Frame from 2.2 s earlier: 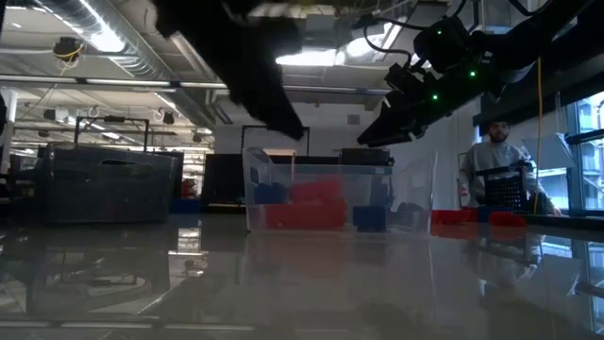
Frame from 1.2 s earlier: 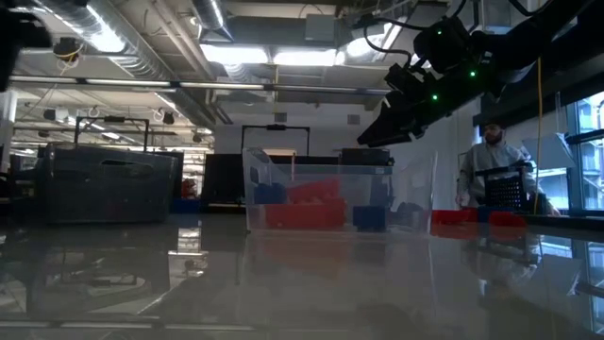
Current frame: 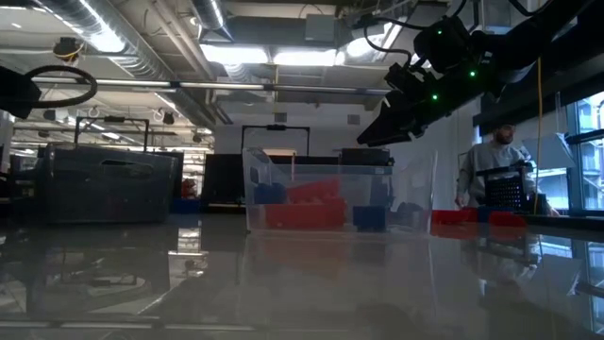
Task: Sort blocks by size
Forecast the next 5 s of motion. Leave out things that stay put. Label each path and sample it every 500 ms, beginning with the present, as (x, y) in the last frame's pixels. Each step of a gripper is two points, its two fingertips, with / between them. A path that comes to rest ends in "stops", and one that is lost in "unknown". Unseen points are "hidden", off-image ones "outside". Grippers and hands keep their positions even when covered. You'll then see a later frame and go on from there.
large blue block: hidden (6, 216) (6, 216) (8, 216) (13, 216) (55, 186) (155, 112) (249, 82) (300, 152) (313, 202) (314, 211)
robot's left gripper: outside (0, 199)/outside outside outside outside outside (144, 85)/(133, 70) (251, 105)/(249, 97) (295, 159)/(296, 155) (283, 142)/(283, 134) (246, 143)/(244, 135)
robot's right gripper: (358, 142)/(368, 145) (358, 141)/(368, 145) (358, 141)/(368, 145) (358, 141)/(368, 145) (358, 142)/(368, 145) (358, 142)/(368, 145) (358, 142)/(368, 145) (358, 142)/(368, 145) (358, 142)/(368, 145) (371, 148)/(386, 149) (435, 170)/(456, 168)

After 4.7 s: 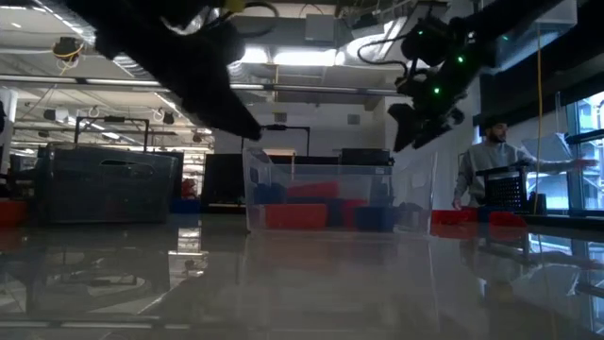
large blue block: (484, 214) (484, 214) (484, 214) (484, 214) (481, 214) (473, 204) (418, 148) (384, 129) (362, 130) (374, 167) (395, 196)
robot's left gripper: (258, 138)/(257, 132) (248, 138)/(245, 129) (248, 138)/(244, 130) (248, 138)/(244, 130) (248, 138)/(244, 130) (248, 138)/(245, 130) (249, 138)/(245, 129) (248, 138)/(246, 129) (252, 133)/(250, 123) stops
robot's right gripper: (397, 151)/(415, 148) (452, 188)/(475, 183) (473, 213)/(497, 205) (474, 217)/(496, 211) (477, 216)/(487, 214) (466, 207)/(474, 206) (414, 153)/(420, 155) (361, 89)/(361, 96) (363, 138)/(361, 144) (356, 139)/(354, 151) (376, 118)/(380, 117)

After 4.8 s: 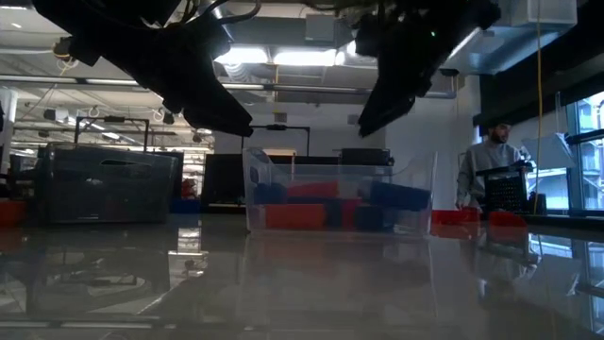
small red block: (441, 216) (441, 216) (441, 216) (441, 216) (441, 216) (441, 216) (441, 216) (417, 185) (365, 114) (332, 76) (310, 76)
robot's left gripper: (252, 133)/(250, 123) (251, 134)/(249, 123) (250, 136)/(248, 126) (248, 139)/(245, 129) (248, 138)/(246, 129) (248, 138)/(246, 129) (248, 138)/(246, 129) (258, 100)/(254, 87) (274, 56)/(269, 48) (292, 52)/(286, 57) (311, 72)/(302, 84)
robot's right gripper: (363, 125)/(363, 134) (372, 112)/(379, 107) (389, 142)/(399, 140) (412, 181)/(429, 180) (418, 203)/(432, 204) (420, 210)/(433, 210) (426, 227)/(436, 226) (412, 196)/(417, 198) (362, 97)/(357, 111) (330, 76)/(324, 94) (310, 71)/(304, 91)

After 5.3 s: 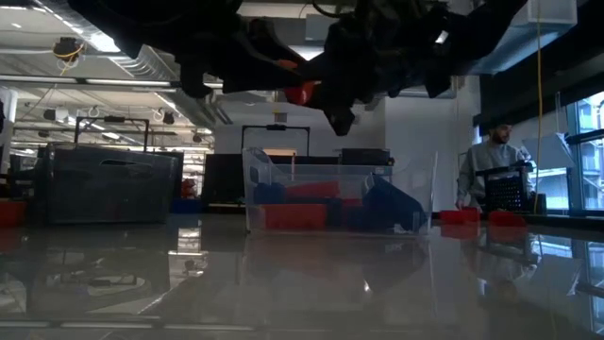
small red block: (295, 81) (291, 79) (264, 65) (164, 101) (105, 162) (97, 199) stops
small red block: (455, 216) (455, 216) (455, 216) (455, 216) (455, 216) (455, 216) (455, 216) (455, 216) (456, 216) (450, 209) (403, 170)
robot's left gripper: (312, 70)/(302, 81) (307, 81)/(300, 88) (293, 67)/(289, 69) (176, 107)/(172, 103) (89, 158)/(88, 157) (117, 137)/(115, 131) (197, 97)/(195, 87) (198, 110)/(197, 100) (199, 109)/(198, 99) (199, 109)/(198, 99) (206, 100)/(205, 89)
robot's right gripper: (293, 76)/(289, 95) (289, 72)/(285, 92) (316, 30)/(301, 72) (320, 45)/(308, 84) (316, 63)/(308, 97) (311, 76)/(308, 105) (372, 147)/(386, 153) (435, 204)/(453, 201) (445, 224)/(463, 219) (447, 223)/(455, 221) (389, 172)/(395, 177)

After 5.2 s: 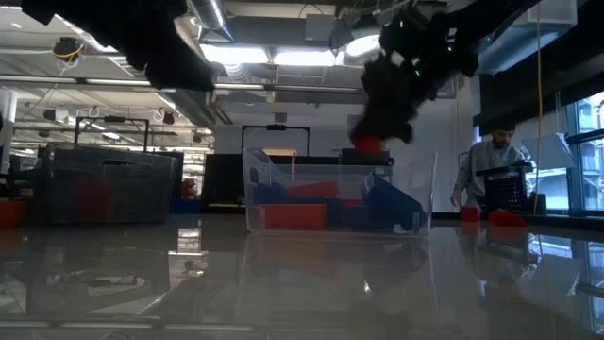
small red block: (369, 143) (314, 94) (292, 61) (288, 51) (279, 43) (270, 34) (262, 26) (246, 26) (191, 56) (143, 119) (96, 182)
robot's left gripper: (215, 88)/(213, 76) (246, 78)/(246, 68) (281, 54)/(281, 61) (281, 44)/(286, 53) (283, 39)/(286, 49) (284, 32)/(286, 44) (283, 35)/(285, 46) (269, 27)/(273, 38) (201, 68)/(200, 69) (107, 147)/(105, 143) (107, 151)/(108, 146)
robot's right gripper: (351, 136)/(355, 145) (302, 82)/(303, 96) (282, 44)/(280, 63) (278, 34)/(277, 53) (276, 23)/(274, 42) (255, 21)/(254, 41) (254, 21)/(254, 44) outside/(271, 39) (301, 25)/(298, 62) (302, 45)/(302, 78) (303, 47)/(303, 80)

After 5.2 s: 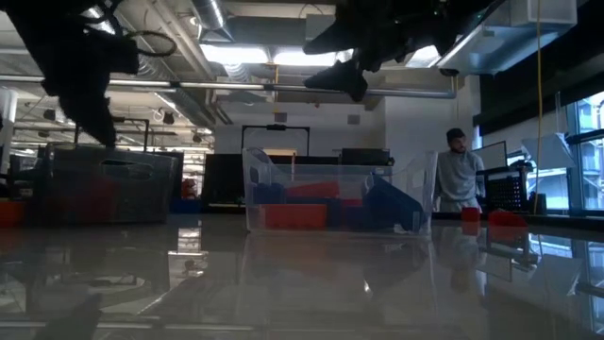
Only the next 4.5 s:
small red block: (507, 219) (507, 219) (507, 219) (504, 216) (508, 215) (519, 220) (519, 220) (520, 220) (439, 159) (343, 109)
robot's left gripper: (116, 147)/(116, 139) (188, 110)/(185, 93) (187, 119)/(184, 102) (186, 119)/(184, 102) (186, 119)/(184, 102) (187, 119)/(185, 101) (190, 115)/(188, 96) (190, 115)/(188, 97) (192, 112)/(190, 93) (192, 102)/(190, 82)
robot's right gripper: (307, 52)/(307, 83) (379, 102)/(393, 107) (448, 171)/(467, 168) (474, 206)/(498, 202) (472, 225)/(496, 222) (479, 209)/(502, 209) (499, 216)/(527, 212) (508, 228)/(522, 224) (443, 174)/(451, 177) (325, 94)/(329, 107)

